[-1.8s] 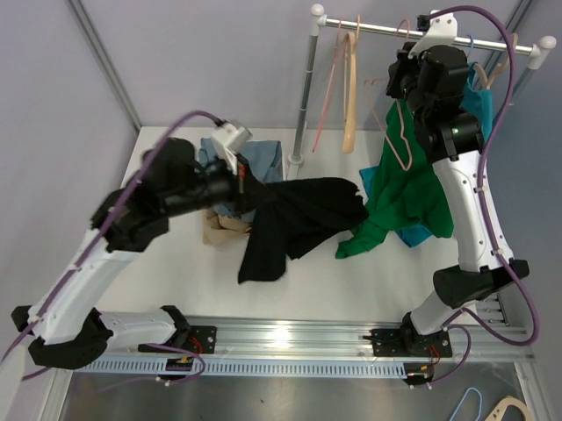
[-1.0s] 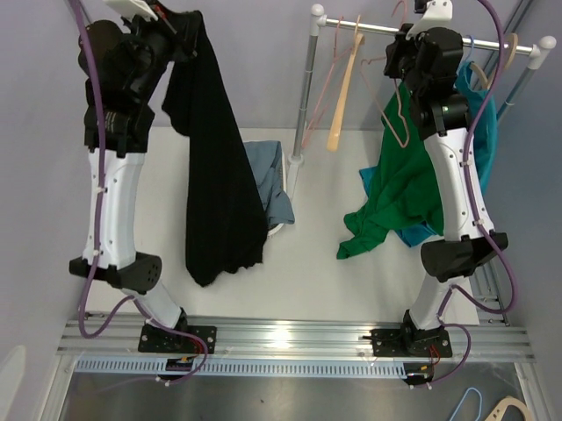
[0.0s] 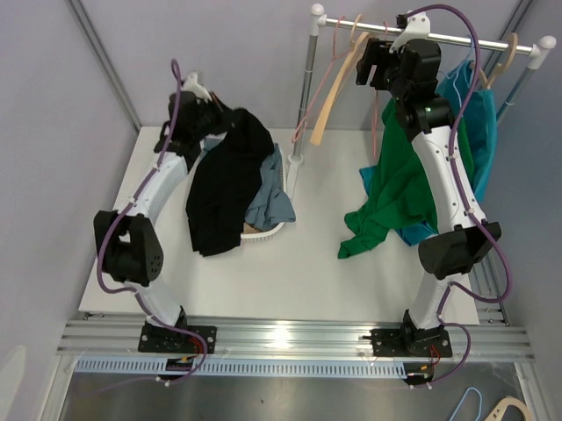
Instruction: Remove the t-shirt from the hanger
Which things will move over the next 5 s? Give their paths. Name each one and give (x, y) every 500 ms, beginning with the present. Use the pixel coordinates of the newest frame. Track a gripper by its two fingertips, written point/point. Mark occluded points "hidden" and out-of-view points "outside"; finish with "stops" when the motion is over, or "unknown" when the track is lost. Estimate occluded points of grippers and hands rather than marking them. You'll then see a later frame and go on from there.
green t-shirt: (414, 168) (414, 168) (414, 168) (414, 168) (414, 168) (420, 167) (422, 164) (420, 164) (419, 163) (412, 163) (398, 172)
pink wire hanger: (378, 91) (369, 91) (369, 88) (370, 88) (371, 83) (372, 83) (372, 82) (369, 87) stops
blue wire hanger: (450, 95) (450, 95) (450, 95) (450, 95) (450, 95) (454, 95) (455, 95) (453, 95) (453, 93) (449, 93) (428, 112)
robot's left gripper: (241, 115)/(241, 115) (243, 192)/(243, 192) (249, 189)/(255, 185) (235, 169)/(260, 156) (218, 187)/(245, 178) (214, 187)/(242, 178) (212, 187)/(240, 178) (213, 187)/(241, 179) (214, 187)/(243, 180) (215, 187)/(244, 180) (248, 179)/(278, 191)
robot's right gripper: (360, 65)/(388, 66) (376, 59)/(413, 63) (429, 73)/(471, 84) (456, 78)/(493, 90) (444, 74)/(464, 79) (441, 77)/(455, 80) (437, 81)/(459, 86) (445, 77)/(469, 82) (442, 74)/(460, 78) (447, 69)/(447, 69) (430, 79)/(430, 79)

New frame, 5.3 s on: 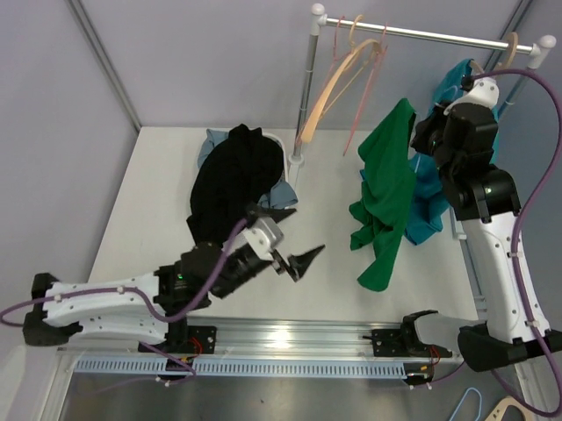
green t-shirt: (385, 193) (383, 197) (382, 196) (374, 227) (378, 225) (360, 229) (347, 231) (275, 199) (246, 141) (243, 96) (247, 146)
blue wire hanger: (421, 142) (413, 156) (410, 161) (409, 165) (408, 172) (399, 185) (409, 172) (407, 135) (404, 103) (398, 93) (398, 87)
robot's left gripper: (297, 210)/(324, 243) (341, 240)/(363, 277) (373, 236)/(373, 236) (370, 286)/(370, 286) (369, 297)/(369, 297) (357, 226)/(357, 226) (328, 227)/(328, 227) (236, 129)/(236, 129) (248, 29)/(248, 29) outside (228, 126)/(228, 126)
robot's right gripper: (421, 125)/(421, 125) (422, 142)/(422, 142) (411, 141)/(411, 141) (420, 133)/(420, 133) (414, 140)/(414, 140) (395, 164)/(395, 164) (414, 130)/(414, 130) (410, 77)/(410, 77) (417, 59)/(417, 59) (406, 57)/(406, 57) (409, 52)/(409, 52)

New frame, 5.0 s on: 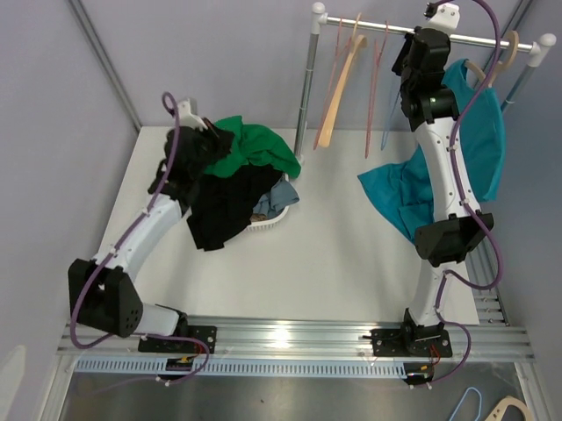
teal t-shirt: (442, 161) (442, 161) (442, 161) (442, 161) (442, 161) (442, 161) (442, 161) (442, 161) (438, 161) (430, 161) (429, 159)
robot's left gripper: (233, 133)/(233, 133) (246, 176)/(246, 176) (231, 177)/(246, 169) (213, 170)/(238, 157) (212, 162)/(238, 150) (241, 156)/(272, 152) (222, 154)/(256, 150) (222, 158)/(255, 155) stops
robot's right gripper: (408, 52)/(408, 52) (398, 59)/(398, 59) (390, 61)/(403, 65) (400, 54)/(435, 65) (458, 64)/(498, 82) (496, 80)/(535, 100) (486, 83)/(513, 96) (488, 75)/(508, 84) (493, 69)/(498, 71) (489, 69)/(491, 70) (487, 67)/(488, 67)

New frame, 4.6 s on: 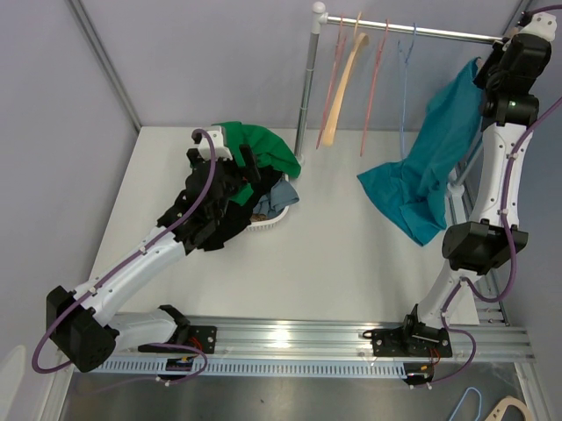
teal t-shirt: (429, 161) (429, 159) (430, 163) (416, 181) (399, 200) (398, 202) (399, 200) (389, 226) (386, 236) (381, 229) (376, 238)
blue wire hanger: (405, 91) (396, 91) (401, 91) (394, 90) stops
beige plastic hanger: (492, 88) (490, 84) (480, 97) (459, 123) (446, 152) (444, 155) (441, 154) (431, 158) (422, 173) (420, 189) (417, 189)
robot's left gripper: (221, 157)/(254, 155) (220, 157)/(253, 155) (225, 157)/(259, 156) (247, 162)/(281, 177) (329, 223)/(347, 262) (374, 229)/(386, 271) (398, 255)/(398, 255) (377, 312)/(377, 312) (367, 347)/(367, 347) (383, 227)/(383, 227) (375, 235)/(375, 235)
robot's right gripper: (489, 69)/(491, 70) (487, 64)/(488, 64) (476, 81)/(477, 81) (443, 111)/(445, 111) (442, 141)/(443, 142) (442, 143)/(443, 144) (441, 143)/(442, 144) (435, 138)/(437, 139) (435, 136)/(437, 136) (421, 151)/(422, 151) (418, 150)/(419, 150)

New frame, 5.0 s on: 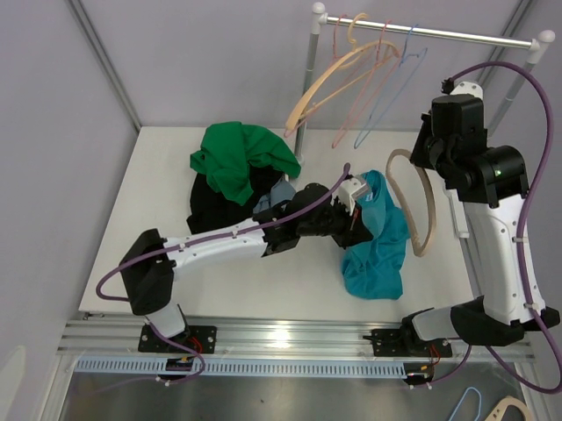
teal t-shirt: (376, 239) (357, 244) (297, 204) (248, 144) (237, 148) (247, 176) stops
pink wire hanger: (367, 85) (369, 83) (369, 83) (370, 82) (369, 82) (368, 82) (374, 86) (377, 88) stops
beige plastic hanger: (417, 189) (435, 145) (434, 98) (433, 90) (433, 83) (430, 83) (426, 89) (434, 93) stops
robot's left gripper: (373, 238)/(373, 238) (305, 219)/(305, 219) (268, 100)/(268, 100) outside (202, 24)/(202, 24) (243, 158)/(243, 158) (248, 164)/(248, 164) (237, 169)/(256, 154) (217, 153)/(242, 138) (217, 173)/(246, 167) (216, 210)/(243, 215)
robot's right gripper: (420, 149)/(421, 150) (450, 104)/(452, 104) (450, 54)/(451, 55) (448, 53)/(450, 54) (450, 42)/(451, 43) (440, 46)/(442, 47) (432, 60)/(433, 60) (421, 66)/(446, 74) (438, 51)/(476, 63) (425, 107)/(463, 117) (356, 199)/(381, 199)

